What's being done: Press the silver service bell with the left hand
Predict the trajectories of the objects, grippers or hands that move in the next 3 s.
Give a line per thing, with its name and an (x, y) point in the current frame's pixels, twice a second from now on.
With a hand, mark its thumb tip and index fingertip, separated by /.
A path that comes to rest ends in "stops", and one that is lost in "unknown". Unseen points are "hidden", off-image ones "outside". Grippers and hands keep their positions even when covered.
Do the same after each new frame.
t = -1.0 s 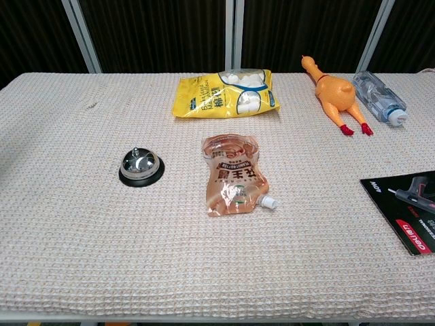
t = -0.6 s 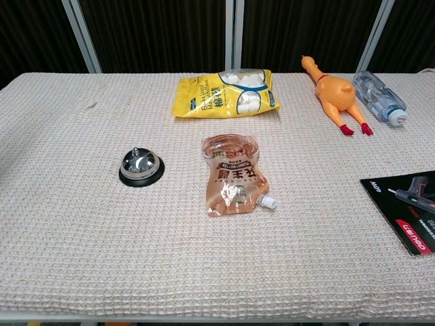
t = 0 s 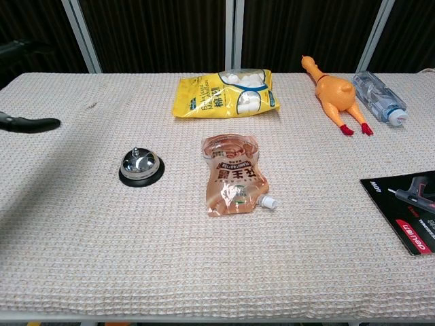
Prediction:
left robot hand: (59, 123)/(52, 48) (175, 166)/(173, 104) (181, 166)/(175, 110) (189, 179)/(183, 125) (189, 180)/(184, 126) (184, 187)/(180, 134) (179, 190)/(176, 137)

